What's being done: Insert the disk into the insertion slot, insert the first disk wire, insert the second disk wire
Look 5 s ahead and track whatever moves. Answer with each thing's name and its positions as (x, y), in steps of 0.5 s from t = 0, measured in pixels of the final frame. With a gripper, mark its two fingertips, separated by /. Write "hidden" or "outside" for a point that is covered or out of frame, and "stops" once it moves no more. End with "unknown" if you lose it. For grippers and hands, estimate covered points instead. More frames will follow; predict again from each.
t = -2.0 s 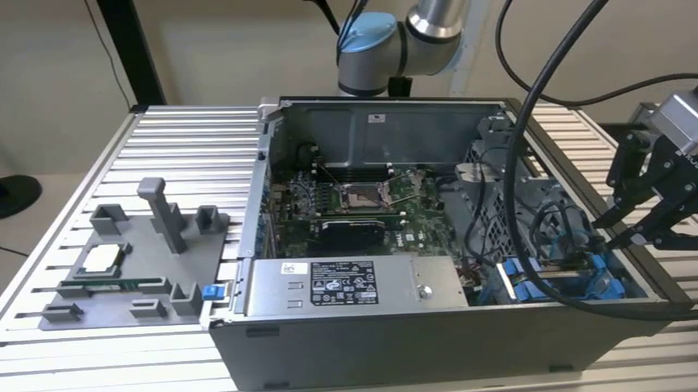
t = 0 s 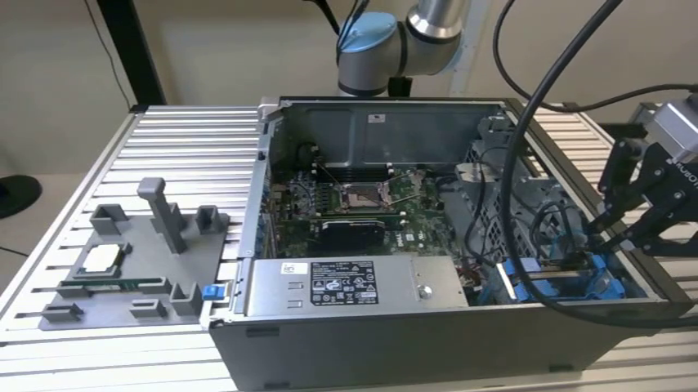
black disk cable with connector: (567, 210) (567, 210) (567, 210) (567, 210) (567, 210) (567, 210) (566, 209) (564, 206) (562, 202) (560, 199) (558, 197)
gripper: (583, 201)/(629, 270) (582, 203)/(628, 271) (582, 203)/(627, 272) (582, 204)/(627, 272) (582, 204)/(626, 272) (593, 240)/(593, 240) (593, 239)/(593, 239) (597, 233)/(597, 233) (594, 229)/(594, 229) (590, 224)/(590, 224) (588, 218)/(588, 218)

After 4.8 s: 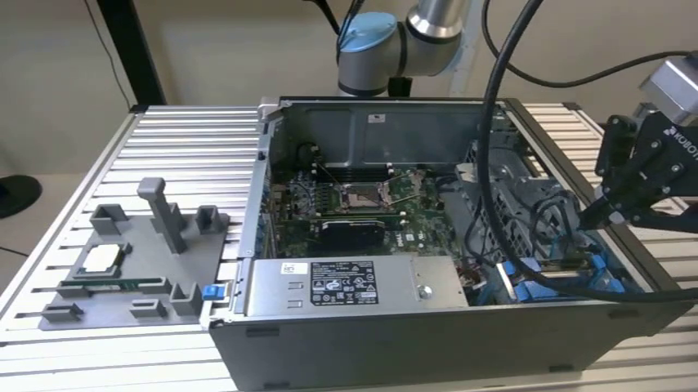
black disk cable with connector: (558, 197) (557, 196) (556, 196) (555, 195) (554, 197) (553, 198) (552, 199) (551, 201) (550, 203) stops
gripper: (588, 221)/(588, 221) (589, 214)/(589, 214) (588, 214)/(588, 214) (586, 218)/(586, 218) (584, 223)/(584, 223) (583, 224)/(583, 224) (583, 225)/(583, 225) (581, 226)/(581, 226) (580, 229)/(580, 229) (578, 232)/(578, 232) (576, 235)/(576, 235)

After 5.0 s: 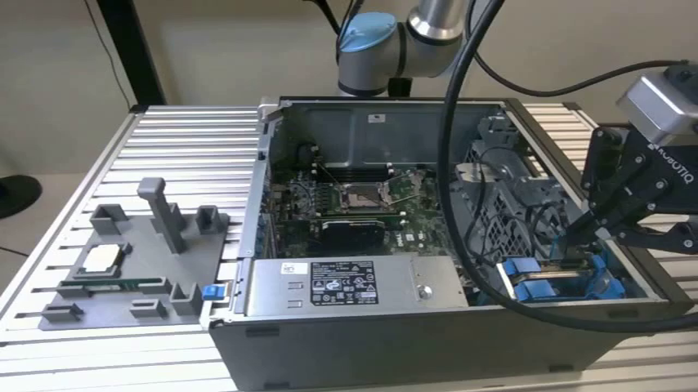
gripper: (576, 235)/(576, 235) (568, 239)/(568, 239) (559, 243)/(559, 243) (557, 245)/(557, 245) (560, 246)/(560, 246) (562, 248)/(562, 248) stops

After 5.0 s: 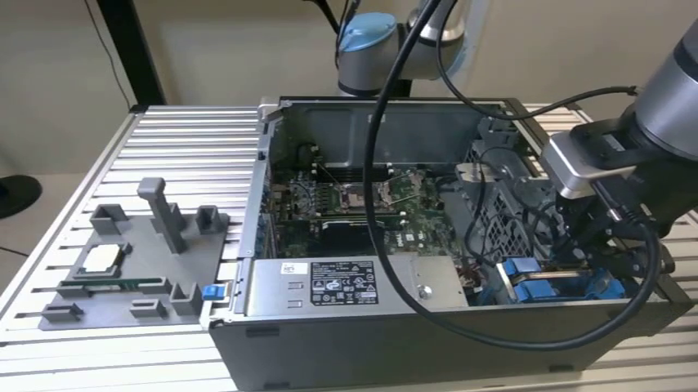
black disk cable with connector: (541, 216) (541, 216) (541, 216) (540, 214) (539, 211) (537, 207) (536, 203) (535, 201) (535, 205) (536, 208) (537, 212)
gripper: (561, 252)/(561, 252) (562, 254)/(562, 254) (563, 255)/(563, 255) (550, 214)/(592, 287) (547, 208)/(588, 280) (544, 195)/(579, 267) (542, 182)/(572, 255) (549, 218)/(549, 218) (550, 220)/(550, 220) (554, 233)/(554, 233) (559, 246)/(559, 246)

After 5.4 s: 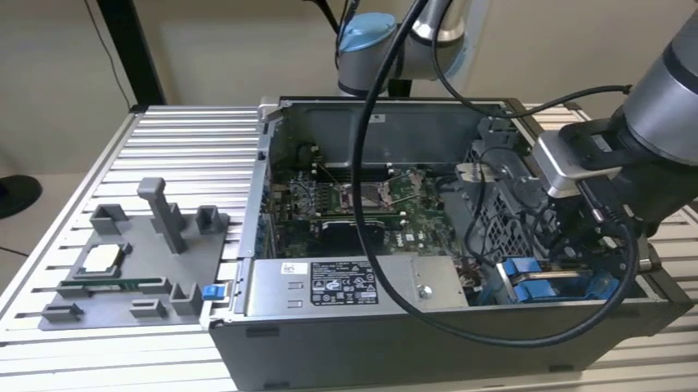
gripper: (553, 249)/(553, 249) (555, 251)/(555, 251) (556, 253)/(556, 253) (556, 253)/(556, 253) (557, 253)/(557, 253) (557, 253)/(557, 253) (556, 253)/(556, 253) (556, 253)/(556, 253) (555, 254)/(555, 254) (547, 243)/(563, 272) (544, 215)/(582, 286)

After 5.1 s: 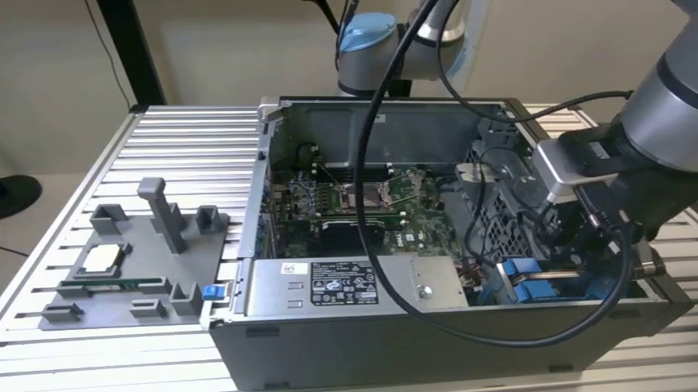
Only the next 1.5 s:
gripper: (546, 212)/(584, 283) (555, 198)/(596, 270) (563, 185)/(607, 258) (563, 184)/(607, 258)

